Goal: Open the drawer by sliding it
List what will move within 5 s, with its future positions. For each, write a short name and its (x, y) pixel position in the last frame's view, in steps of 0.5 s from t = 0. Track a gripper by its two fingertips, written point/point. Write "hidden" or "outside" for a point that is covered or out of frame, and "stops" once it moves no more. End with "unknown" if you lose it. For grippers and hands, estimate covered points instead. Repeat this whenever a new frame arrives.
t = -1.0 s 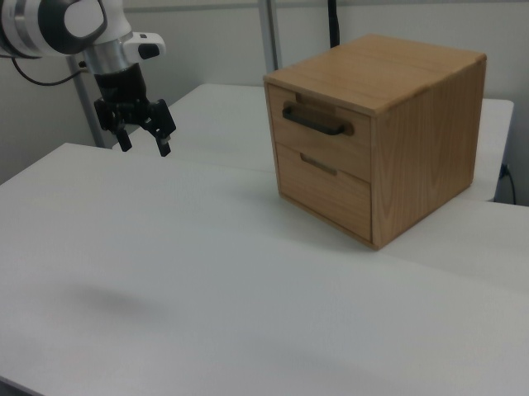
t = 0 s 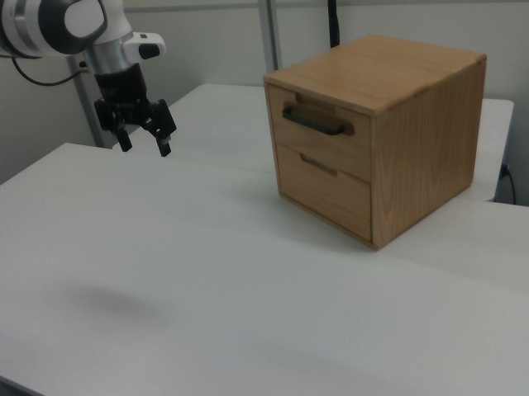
wooden drawer with black handle: (357, 115) (357, 115) (357, 115) (357, 115) (357, 115) (357, 115) (357, 115) (357, 115) (357, 115) (347, 120) (332, 128)
gripper: (167, 154)/(131, 150) (167, 154)/(131, 150) (168, 157)/(137, 150) (199, 157)/(196, 131) (242, 146)/(251, 113) (278, 132)/(287, 105) (296, 130)/(302, 108) (303, 128)/(307, 114) (304, 128)/(306, 120) (298, 131)/(301, 123) (270, 146)/(272, 139)

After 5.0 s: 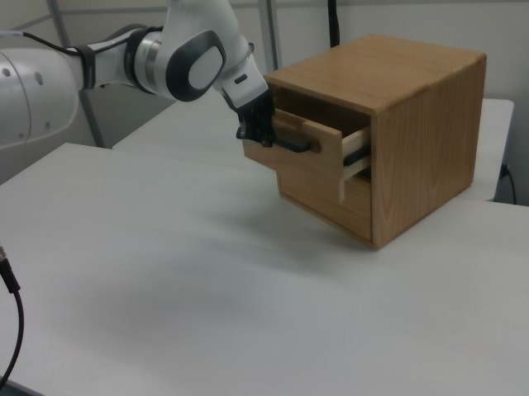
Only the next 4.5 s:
wooden drawer with black handle: (332, 128) (320, 135) (307, 142) (295, 149) (287, 153) (283, 156) stops
gripper: (270, 145)/(273, 138) (252, 155)/(255, 149) (239, 162)/(242, 156) (227, 168)/(230, 163) (201, 171)/(204, 157) (194, 161)/(195, 136) (194, 147)/(176, 127) (181, 145)/(146, 139) (179, 150)/(140, 149) (169, 154)/(131, 150)

